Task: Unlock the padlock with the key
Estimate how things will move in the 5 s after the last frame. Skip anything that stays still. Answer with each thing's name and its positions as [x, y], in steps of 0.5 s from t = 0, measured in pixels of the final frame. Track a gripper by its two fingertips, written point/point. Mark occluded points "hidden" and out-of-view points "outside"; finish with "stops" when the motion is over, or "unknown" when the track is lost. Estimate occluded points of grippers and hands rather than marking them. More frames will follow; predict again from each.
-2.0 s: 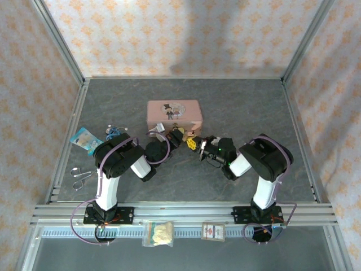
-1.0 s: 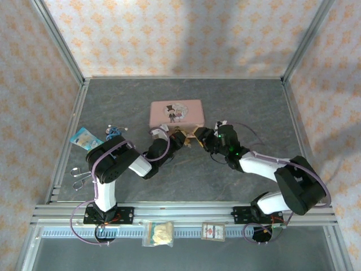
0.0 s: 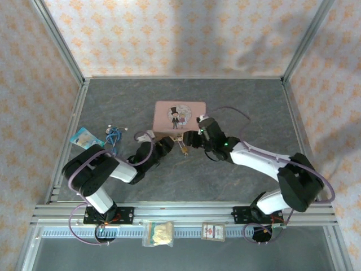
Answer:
robot's left gripper: [167, 143]/[172, 139] [148, 133]/[153, 127] [147, 137]/[152, 130] [147, 136]/[152, 130] [146, 135]/[150, 129] [144, 134]/[148, 128] [141, 133]/[145, 126] [144, 129]/[148, 123] [150, 116]/[155, 111] [153, 116]/[157, 113] [154, 117]/[158, 114]
robot's right gripper: [185, 136]/[194, 137] [176, 148]/[187, 145] [178, 150]/[186, 147] [180, 151]/[186, 149] [180, 150]/[186, 146] [179, 148]/[185, 146] [181, 148]/[184, 146] [181, 146]/[182, 144] [182, 144]/[183, 143] [183, 144]/[183, 143] [185, 141]/[186, 141]

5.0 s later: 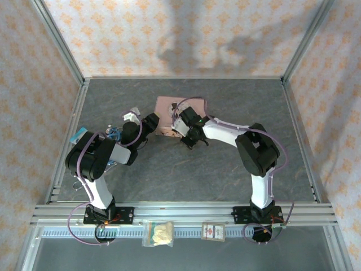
pink tin box: [180, 117] [180, 117] [180, 117] [180, 117] [180, 117] [180, 117] [180, 117] [181, 114] [182, 110] [179, 111] [176, 112]
brass padlock: hidden hidden [179, 142] hidden hidden hidden hidden hidden [186, 135] [181, 136] [177, 136]
robot's left gripper: [154, 117]/[158, 114] [152, 116]/[156, 114] [154, 119]/[159, 116] [150, 117]/[155, 113] [145, 122]/[150, 118] [143, 123]/[148, 118] [143, 123]/[148, 118] [141, 122]/[146, 118] [142, 124]/[147, 119] [158, 136]/[162, 132] [162, 136]/[166, 132]
robot's right gripper: [185, 142]/[186, 141] [182, 143]/[182, 142] [177, 147]/[182, 142] [180, 140]/[191, 136] [171, 146]/[180, 145] [174, 144]/[181, 142] [178, 144]/[187, 142] [184, 145]/[190, 142] [189, 139]/[190, 138] [181, 141]/[182, 141] [178, 141]/[179, 141]

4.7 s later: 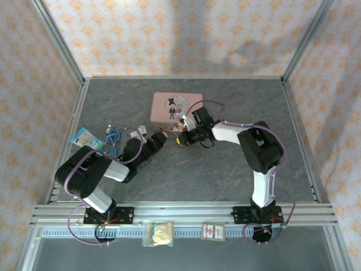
pink tin box: [177, 112] [175, 112] [173, 113] [173, 112] [173, 112] [170, 113] [167, 114] [165, 115] [165, 116] [167, 117] [182, 116]
brass padlock: [178, 137] [176, 135] [175, 137] [176, 136] [176, 135] [171, 135] [166, 135] [163, 135] [162, 135] [152, 135] [155, 134]
small silver key: [182, 146] [180, 145] [180, 146] [180, 145] [179, 145] [175, 143] [171, 141] [169, 140] [169, 139] [159, 139] [160, 140]
robot's left gripper: [162, 138]/[166, 134] [165, 139]/[169, 135] [169, 134]/[171, 131] [172, 129]/[172, 129] [172, 130]/[172, 130] [166, 130]/[166, 130] [161, 130]/[161, 130] [156, 130]/[156, 130] [154, 129]/[154, 129] [144, 130]/[144, 130] [148, 128]/[148, 128]
robot's right gripper: [179, 141]/[179, 141] [177, 141]/[178, 141] [176, 143]/[177, 143] [176, 142]/[177, 142] [180, 137]/[194, 134] [193, 115]/[209, 120] [182, 112]/[197, 118] [183, 115]/[198, 122] [186, 115]/[201, 123] [189, 114]/[204, 122] [203, 112]/[219, 120]

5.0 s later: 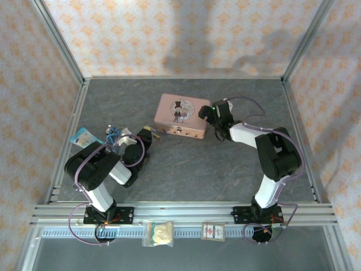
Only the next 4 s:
brass padlock: [155, 134] [174, 156] [181, 160] [187, 164] stops
small silver key: [160, 140] [174, 165] [182, 169] [188, 173] stops
robot's left gripper: [148, 128]/[148, 128] [172, 146]/[172, 146] [176, 154]/[181, 152] [143, 123]/[157, 118] [96, 130]/[114, 120] [93, 133]/[112, 124] [98, 129]/[117, 123] stops
robot's right gripper: [203, 112]/[219, 120] [214, 106]/[232, 113] [229, 116]/[246, 124] [244, 118]/[262, 126] [247, 123]/[265, 129] stops

